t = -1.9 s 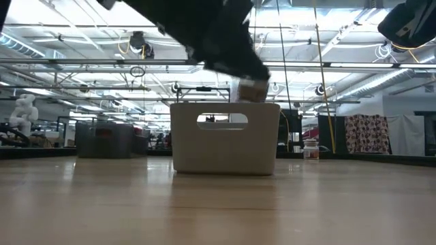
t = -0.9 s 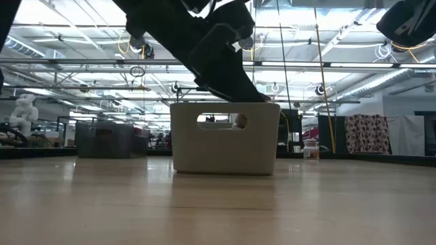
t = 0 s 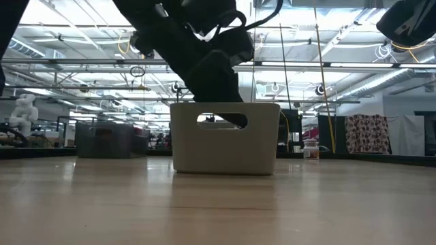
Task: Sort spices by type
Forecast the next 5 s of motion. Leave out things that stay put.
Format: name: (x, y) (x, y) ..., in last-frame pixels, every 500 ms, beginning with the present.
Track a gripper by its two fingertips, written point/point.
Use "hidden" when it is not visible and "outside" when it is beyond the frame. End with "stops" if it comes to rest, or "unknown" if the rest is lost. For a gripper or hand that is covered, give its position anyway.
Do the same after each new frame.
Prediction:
robot's left gripper: (255, 130)/(256, 130) (252, 135)/(253, 136) (252, 138)/(253, 138) (256, 131)/(257, 130) (266, 104)/(268, 103) (253, 107)/(253, 104) (258, 133)/(258, 133) (235, 144)/(235, 144) (231, 140)/(231, 140) (260, 90)/(260, 90) (222, 23)/(222, 23)
robot's right gripper: (417, 33)/(417, 33) (417, 33)/(417, 33) (417, 33)/(417, 33) (417, 33)/(417, 33) (417, 33)/(417, 33) (417, 33)/(417, 33) (415, 30)/(415, 30) (415, 31)/(415, 31) (415, 30)/(415, 30) (415, 29)/(415, 29) (368, 24)/(368, 24)

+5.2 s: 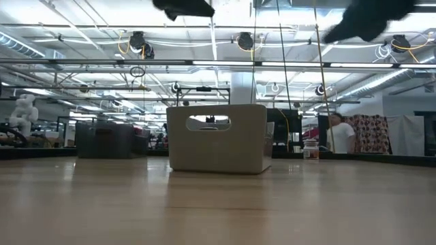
clear jar of reddish-brown spice: (311, 150) (311, 150) (311, 150) (311, 150) (311, 150) (311, 150) (311, 150) (304, 148) (296, 146) (291, 135) (298, 117)
robot's left gripper: (215, 14)/(215, 14) (193, 30)/(193, 29) (178, 59)/(177, 57) (179, 62)/(175, 54) (179, 63)/(175, 55) (178, 67)/(174, 59) (177, 67)/(174, 59) (177, 67)/(174, 59) (177, 67)/(174, 58) (181, 56)/(173, 45) (233, 64)/(232, 53)
robot's right gripper: (328, 38)/(328, 38) (298, 69)/(298, 70) (306, 106)/(316, 107) (300, 138)/(316, 138) (303, 145)/(319, 144) (300, 154)/(317, 153) (301, 156)/(319, 154) (304, 161)/(314, 160) (295, 160)/(302, 159) (292, 144)/(294, 146) (302, 125)/(300, 129)

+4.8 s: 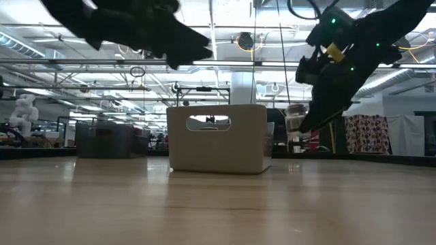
clear jar of reddish-brown spice: (298, 122) (299, 106) (298, 100) (296, 99) (295, 98) (292, 112) (304, 152) (310, 156) (311, 155) (311, 155) (313, 152)
robot's left gripper: (212, 53)/(208, 42) (268, 81)/(272, 72) (284, 75)/(291, 65) (286, 73)/(295, 55) (285, 78)/(295, 62) (301, 96)/(315, 86) (298, 107)/(303, 104) (293, 103)/(299, 100) (283, 93)/(291, 87) (279, 99)/(287, 93) (279, 100)/(286, 94)
robot's right gripper: (300, 131)/(300, 135) (304, 117)/(300, 121) (303, 112)/(298, 116) (301, 110)/(296, 113) (301, 110)/(296, 113) (301, 110)/(296, 113) (302, 113)/(298, 116) (312, 129)/(310, 129) (317, 144)/(319, 140) (316, 165)/(318, 159) (318, 163)/(319, 160)

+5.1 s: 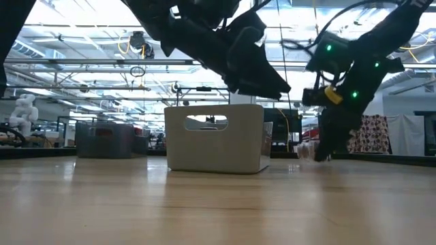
clear jar of reddish-brown spice: (314, 151) (312, 98) (310, 82) (307, 75) (299, 70) (271, 74) (243, 78) (233, 89) (226, 102) (221, 112) hidden
robot's left gripper: (281, 96)/(289, 90) (291, 80)/(297, 74) (301, 65)/(302, 55) (300, 65)/(302, 56) (300, 65)/(302, 59) (295, 64)/(297, 59) (250, 67)/(246, 59) (231, 91)/(226, 86) (228, 108)/(223, 103) (229, 107)/(224, 104) (232, 124)/(228, 123)
robot's right gripper: (318, 160)/(319, 158) (314, 105)/(309, 111) (312, 76)/(304, 86) (303, 70)/(296, 79) (302, 69)/(295, 78) (304, 74)/(294, 86) (302, 91)/(297, 98) (296, 94)/(295, 100) (294, 97)/(294, 101) stops

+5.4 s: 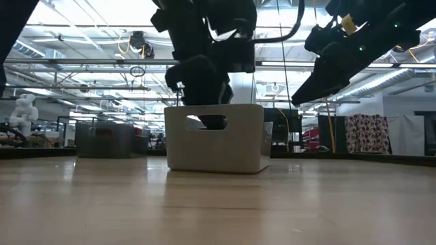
robot's left gripper: (229, 139)/(224, 140) (230, 139)/(224, 141) (230, 91)/(225, 88) (194, 49)/(192, 42) (181, 60)/(179, 53) (180, 61)/(177, 55) (182, 59)/(180, 53) (169, 22)/(165, 11) (138, 38)/(130, 25) (126, 56)/(118, 43) (126, 61)/(120, 50)
robot's right gripper: (293, 99)/(293, 103) (293, 99)/(293, 103) (292, 115)/(294, 117) (282, 133)/(282, 133) (269, 138)/(269, 138) (260, 127)/(260, 127) (254, 126)/(254, 126) (263, 73)/(263, 73) (299, 39)/(299, 39) (317, 68)/(317, 68) (331, 91)/(331, 91)

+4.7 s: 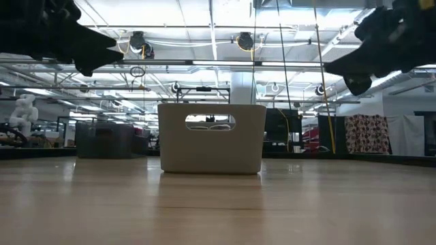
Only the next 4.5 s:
robot's right gripper: (324, 68)/(324, 68) (333, 100)/(333, 100) (332, 106)/(332, 106) stops

